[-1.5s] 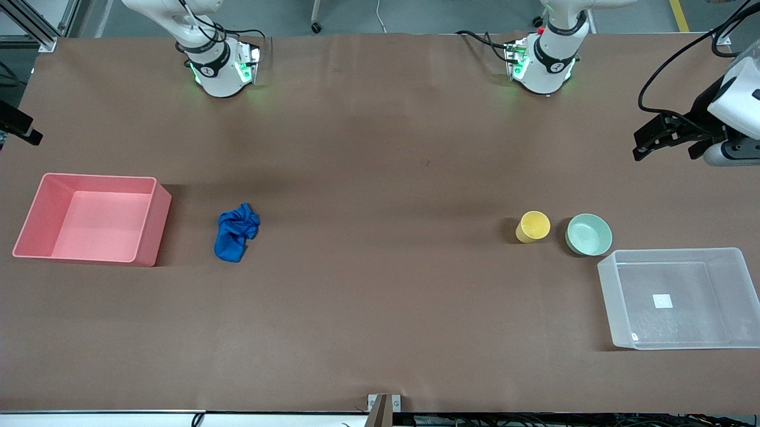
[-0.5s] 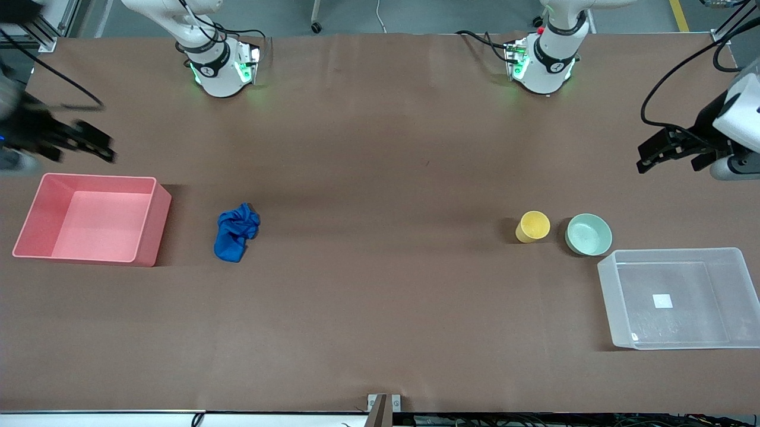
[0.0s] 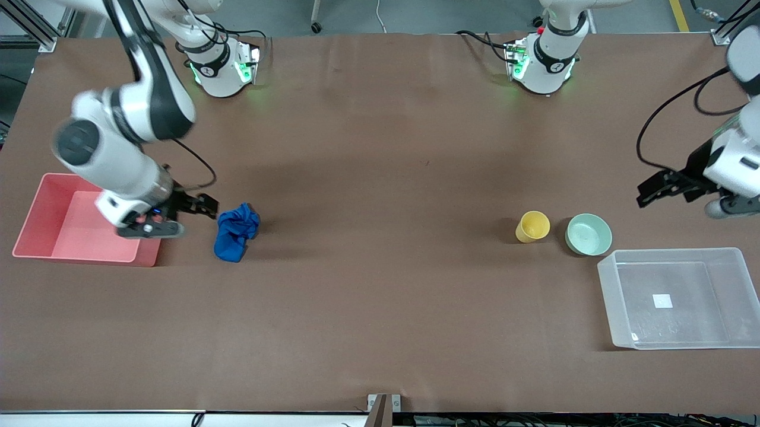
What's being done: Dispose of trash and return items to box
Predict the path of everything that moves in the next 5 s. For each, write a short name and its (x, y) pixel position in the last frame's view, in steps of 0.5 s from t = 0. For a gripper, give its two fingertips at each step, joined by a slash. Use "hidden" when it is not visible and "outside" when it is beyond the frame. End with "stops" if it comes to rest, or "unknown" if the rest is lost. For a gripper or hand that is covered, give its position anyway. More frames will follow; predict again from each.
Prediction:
crumpled blue cloth: (236, 231) (237, 231) (237, 231) (216, 227) (177, 219) (116, 211) (100, 210) (122, 218) stops
mint green bowl: (589, 235) (589, 235) (589, 235) (589, 236) (590, 238) (605, 239) (636, 257) (656, 299) (656, 299) (650, 302) (651, 302)
robot's left gripper: (641, 204)/(684, 199) (625, 224)/(660, 221) (608, 235)/(639, 233) (594, 236)/(622, 234) (597, 239)/(608, 238) (619, 236)/(620, 236) (661, 259)/(663, 259) (677, 301)/(678, 301) (676, 300)/(678, 300) (667, 305)/(676, 305) (676, 299)/(713, 299)
robot's right gripper: (177, 216)/(213, 215) (212, 231)/(243, 226) (224, 234)/(244, 231) (233, 234)/(236, 233) (203, 224)/(205, 224) (79, 203)/(83, 202) (97, 209)/(100, 209) (102, 219)/(120, 217) (70, 216)/(107, 216) (29, 171)/(73, 172) outside/(31, 146)

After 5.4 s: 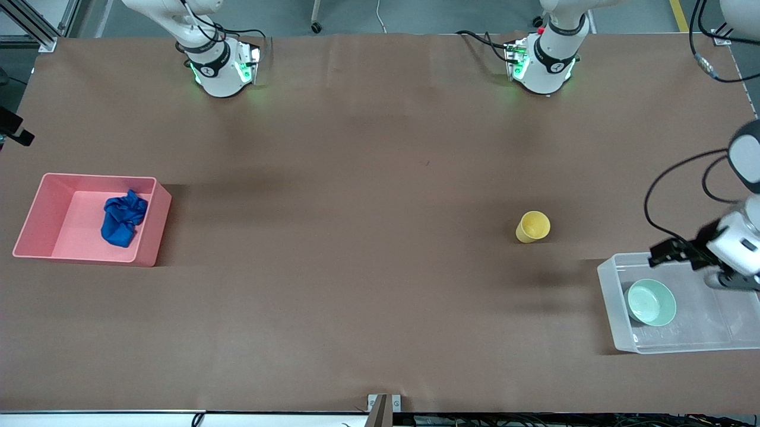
yellow cup: (533, 227) (533, 227) (533, 227) (533, 227) (528, 227) (543, 236) (609, 253) (637, 270) (662, 287) (671, 297) (664, 299)
robot's left gripper: (650, 262)/(689, 265) (574, 218)/(609, 219) (538, 220)/(569, 221) (531, 226)/(558, 228) (533, 227)/(540, 228) (551, 238)/(552, 238) (623, 255)/(624, 255) (697, 287)/(698, 287) (696, 301)/(697, 301) (681, 299)/(683, 299) (673, 300)/(696, 304)

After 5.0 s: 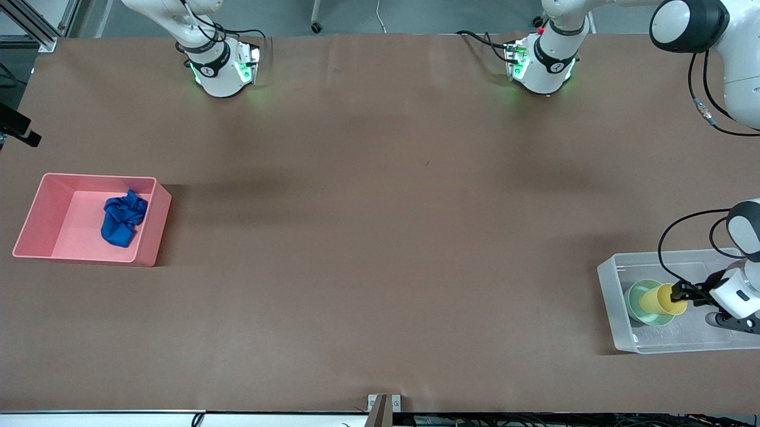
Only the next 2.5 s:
robot's left gripper: (673, 299)/(694, 303) (686, 301)/(730, 310) (648, 273)/(693, 278) (622, 242)/(670, 248) (631, 187)/(685, 193) (636, 165)/(692, 170)

